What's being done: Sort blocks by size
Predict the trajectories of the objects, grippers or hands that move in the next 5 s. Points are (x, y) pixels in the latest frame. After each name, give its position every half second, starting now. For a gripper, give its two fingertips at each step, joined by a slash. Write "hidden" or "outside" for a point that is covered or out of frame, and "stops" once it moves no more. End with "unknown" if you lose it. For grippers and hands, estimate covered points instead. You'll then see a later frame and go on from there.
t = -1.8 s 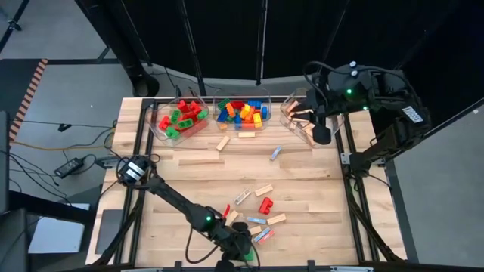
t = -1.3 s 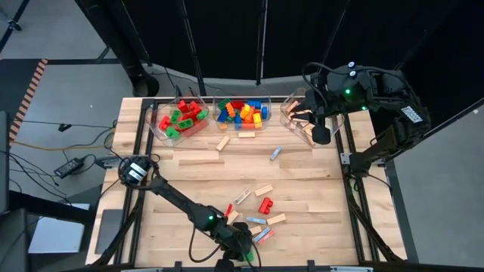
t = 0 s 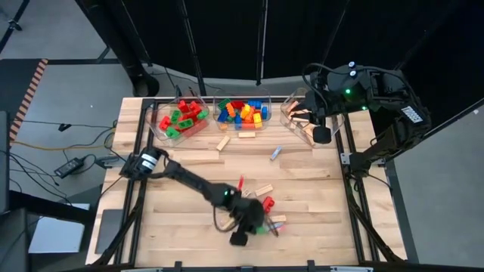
green toy brick: (260, 229) (262, 187) (254, 181) stops
red toy brick: (267, 204) (284, 183) stops
plain wooden block: (263, 190) hidden (266, 169) stops
robot's left gripper: (254, 231)/(254, 231) (262, 190)/(262, 190) (236, 163)/(236, 163) (205, 140)/(205, 140) (190, 134)/(190, 134) (163, 112)/(163, 112) (153, 110)/(153, 110) (155, 114)/(156, 114) (152, 108)/(152, 108) stops
robot's right gripper: (291, 118)/(291, 113) (295, 120)/(294, 115) (293, 126)/(292, 120) (279, 153)/(271, 141) (279, 161)/(275, 155) (274, 116)/(275, 113) (291, 109)/(297, 103) (257, 114)/(259, 112) (249, 131)/(249, 131) (244, 130)/(244, 130) (243, 135)/(243, 135)

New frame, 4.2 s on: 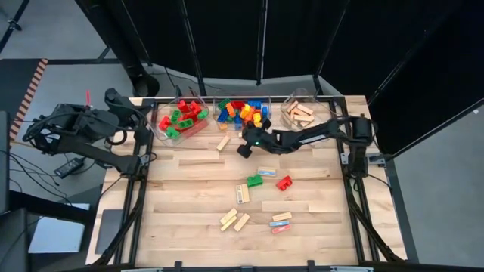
plain wooden block: (247, 134) (247, 134) hidden hidden hidden hidden (242, 164) (242, 163) (246, 141) (271, 123) (302, 118)
robot's right gripper: (244, 131)/(244, 131) (243, 137)/(243, 137) (242, 134)/(242, 134) (246, 133)/(246, 133) (241, 152)/(241, 152) (237, 167)/(238, 163) (243, 168)/(243, 155) (246, 171)/(245, 161) (241, 156)/(241, 151) (297, 117)/(301, 113) (304, 123)/(315, 114)

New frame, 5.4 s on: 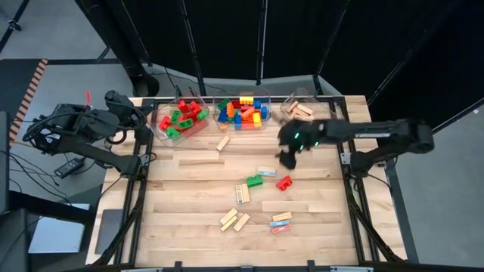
plain wooden block: (266, 169) (266, 169) hidden hidden hidden hidden (269, 156) (269, 156) (269, 156) hidden hidden
robot's right gripper: (275, 155)/(279, 145) (271, 182)/(273, 171) (270, 172)/(270, 171) (267, 163)/(267, 160) (263, 177)/(264, 165) (263, 170)/(263, 167) (295, 122)/(297, 120) (306, 124)/(316, 117) (267, 143)/(275, 133) (263, 158)/(269, 148) (269, 159)/(271, 155)

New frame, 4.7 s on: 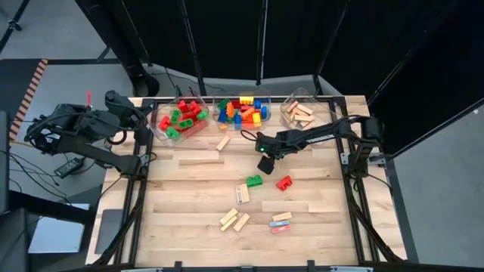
robot's right gripper: (265, 161)/(270, 151) (264, 153)/(267, 149) (296, 105)/(301, 102) (296, 111)/(307, 106) (238, 134)/(241, 124) (212, 146)/(213, 137) (216, 143)/(216, 142) (222, 148)/(222, 147) (240, 176)/(240, 176) (237, 164)/(234, 157) (228, 162)/(223, 151)

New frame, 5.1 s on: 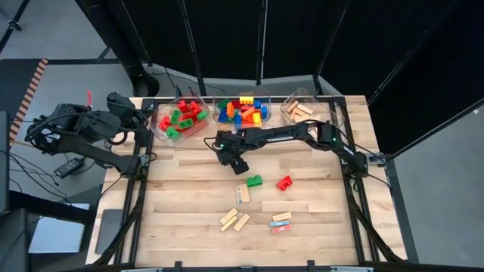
green toy brick: (254, 181) (254, 181) (254, 181) (254, 181) (254, 181) (254, 182) (247, 171) (228, 142) (210, 120) (193, 109) (194, 110)
robot's right gripper: (229, 163)/(224, 152) (231, 156)/(230, 153) (274, 118)/(275, 115) (305, 116)/(311, 110) (270, 143)/(273, 130) (257, 183)/(253, 169) (256, 189)/(255, 179) (243, 172)/(242, 164) (209, 116)/(213, 109) (187, 111)/(191, 104) (191, 110)/(202, 95)

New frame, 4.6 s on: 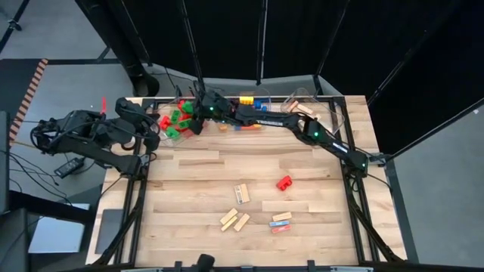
green toy brick: (189, 107) (196, 110) (200, 112) (200, 112) (200, 112) (200, 112) (200, 112) hidden hidden (200, 112) (200, 112)
red toy brick: (284, 183) (284, 183) (284, 183) (284, 183) hidden hidden (221, 131) (190, 110) (205, 145) (216, 174) hidden
robot's right gripper: (187, 111)/(191, 104) (195, 113)/(203, 99) (270, 157)/(268, 142) (289, 192)/(282, 179) (286, 194)/(280, 183) (277, 187)/(274, 180) (219, 141)/(220, 132) (184, 114)/(187, 107) (184, 113)/(193, 98) (199, 146)/(199, 131) (215, 189)/(214, 176)

